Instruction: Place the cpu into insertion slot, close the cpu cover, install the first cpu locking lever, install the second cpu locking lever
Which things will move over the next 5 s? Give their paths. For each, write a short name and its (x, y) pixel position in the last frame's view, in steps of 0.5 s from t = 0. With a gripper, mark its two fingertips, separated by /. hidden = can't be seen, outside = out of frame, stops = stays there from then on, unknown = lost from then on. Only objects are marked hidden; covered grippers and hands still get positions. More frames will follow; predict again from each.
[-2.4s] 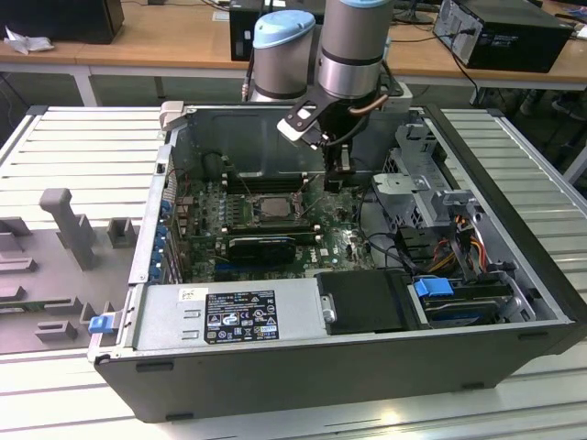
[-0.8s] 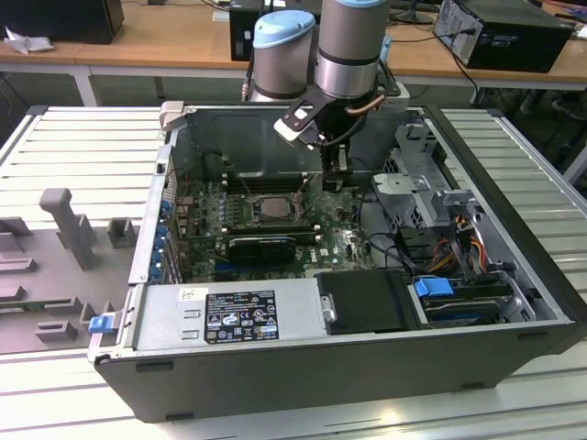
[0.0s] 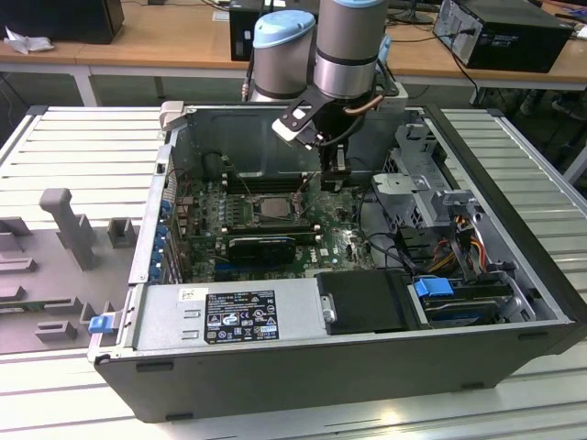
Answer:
gripper: (327, 190)/(327, 189) (327, 190)/(327, 189) (326, 190)/(326, 189) (325, 190)/(325, 189) (324, 190)/(324, 189) (323, 190)/(323, 189) (322, 190)/(322, 189) (320, 190)/(320, 190) (318, 190)/(318, 190) stops

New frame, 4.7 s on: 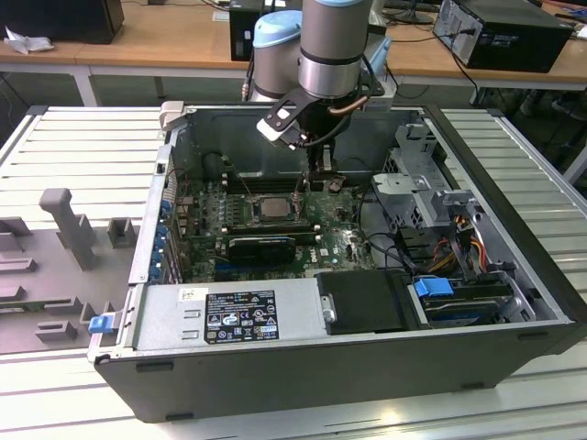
metal cpu socket cover: (300, 191) (299, 191) (298, 191) (287, 195) (279, 201) (277, 206) stops
gripper: (316, 190)/(316, 190) (314, 190)/(314, 190) (312, 190)/(312, 190) (308, 190)/(308, 190) (306, 190)/(306, 190) (303, 192)/(303, 192) (295, 197)/(295, 197) (284, 199)/(283, 199) (276, 199)/(276, 199) (274, 199)/(274, 198) (274, 193)/(274, 193)

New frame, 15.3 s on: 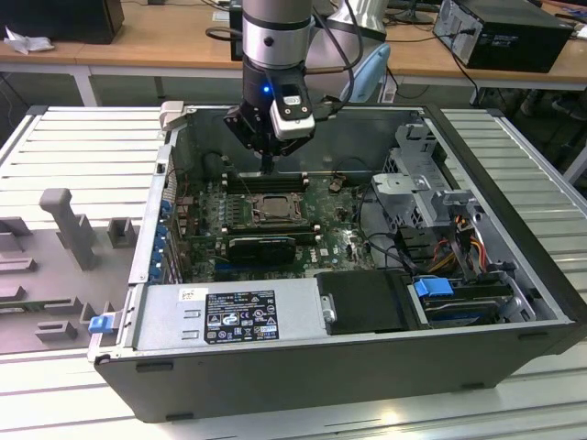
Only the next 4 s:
gripper: (268, 172)/(268, 172) (268, 172)/(267, 172) (267, 172)/(267, 172) (264, 172)/(264, 172) (260, 173)/(259, 173) (255, 177)/(255, 177) (243, 182)/(243, 182) (228, 184)/(228, 184) (229, 173)/(229, 173)

